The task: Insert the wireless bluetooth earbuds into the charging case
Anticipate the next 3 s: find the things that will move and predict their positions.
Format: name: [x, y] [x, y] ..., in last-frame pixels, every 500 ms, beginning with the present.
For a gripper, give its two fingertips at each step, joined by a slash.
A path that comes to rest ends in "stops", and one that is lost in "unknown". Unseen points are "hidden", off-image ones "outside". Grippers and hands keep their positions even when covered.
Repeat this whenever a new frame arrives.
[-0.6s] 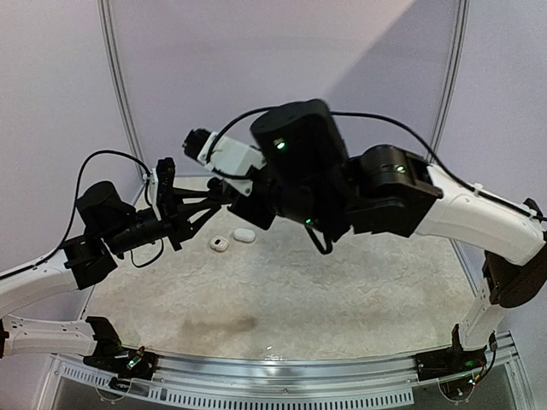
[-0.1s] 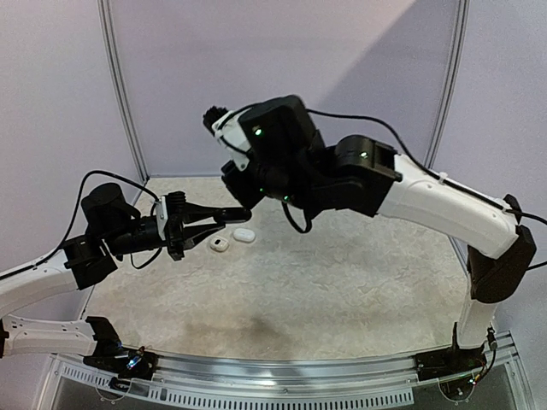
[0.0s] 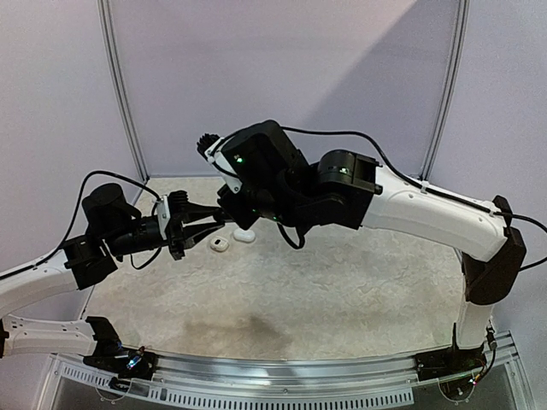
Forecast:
black earbud charging case: [232, 215] [239, 227] [224, 223] [199, 230] [190, 236] stops
robot's left gripper: [221, 211]/[224, 222] [226, 226]/[229, 234] [225, 218]/[229, 221] [184, 228]/[188, 225] [159, 229]/[182, 219] [93, 216]/[126, 217] [101, 245]/[132, 245]
robot's right gripper: [225, 193]/[236, 182] [305, 164]/[327, 159] [352, 213]/[387, 219] [355, 233]/[389, 241] [370, 223]/[401, 235] [425, 200]/[451, 219] [432, 216]/[459, 231]

